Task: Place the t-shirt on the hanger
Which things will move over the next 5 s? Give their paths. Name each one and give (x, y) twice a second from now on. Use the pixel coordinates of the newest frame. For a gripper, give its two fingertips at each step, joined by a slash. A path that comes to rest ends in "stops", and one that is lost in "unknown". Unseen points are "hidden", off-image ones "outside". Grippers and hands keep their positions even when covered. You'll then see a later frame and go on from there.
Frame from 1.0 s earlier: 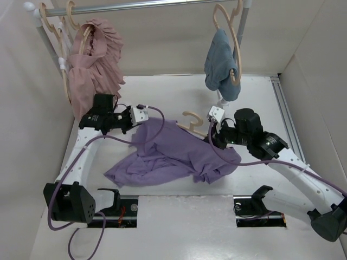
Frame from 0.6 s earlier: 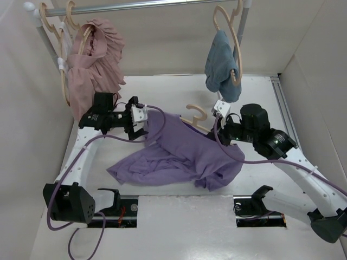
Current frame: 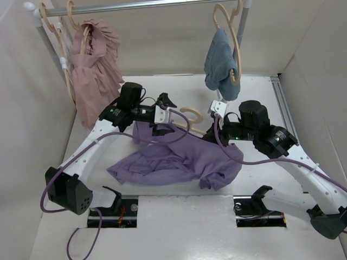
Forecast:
purple t-shirt: (178, 156) (180, 155) (180, 151) (179, 152) (178, 152) (175, 153) (174, 152) (174, 146) (182, 126) (185, 92) (187, 66)
beige hanger: (190, 130) (189, 128) (189, 124) (187, 124) (186, 123) (180, 126) (178, 124) (179, 115) (193, 88) (197, 50) (197, 24)
robot's left gripper: (177, 107)/(175, 131) (175, 125)/(175, 126) (172, 125)/(172, 126) (171, 126)/(171, 128) (170, 126)/(170, 128) (167, 125)/(167, 127) (167, 124)/(166, 126) (165, 105)/(167, 126) (148, 84)/(163, 101) (142, 83)/(161, 94) (140, 92)/(159, 103)
robot's right gripper: (202, 137)/(202, 136) (203, 134)/(204, 131) (212, 127)/(227, 111) (221, 137)/(236, 120) (225, 134)/(226, 133) (205, 137)/(206, 136) (188, 132)/(189, 130) (191, 130)/(192, 128) (202, 112)/(203, 111) (200, 59)/(202, 59) (195, 39)/(197, 39)

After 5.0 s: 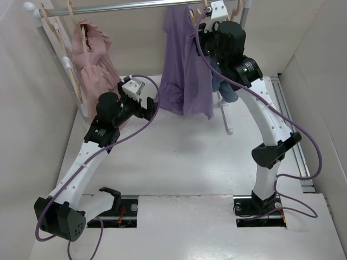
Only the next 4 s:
purple t-shirt: (188, 65) (185, 60) (186, 62) (195, 73) (190, 77) stops
beige hanger: (197, 23) (203, 15) (202, 18) (208, 27) stops
robot's left gripper: (140, 93)/(159, 104) (139, 96)/(158, 106) (139, 97)/(158, 107) (141, 98)/(159, 109) (142, 100)/(160, 112) (149, 111)/(164, 126) (130, 131)/(149, 136) (112, 132)/(132, 130) (110, 132)/(130, 128)
robot's right gripper: (195, 38)/(197, 37) (201, 31)/(203, 30) (197, 37)/(203, 37) (200, 53)/(215, 50) (204, 62)/(229, 55) (207, 102)/(228, 90) (217, 142)/(234, 140) (241, 135)/(258, 144) (246, 127)/(262, 137)

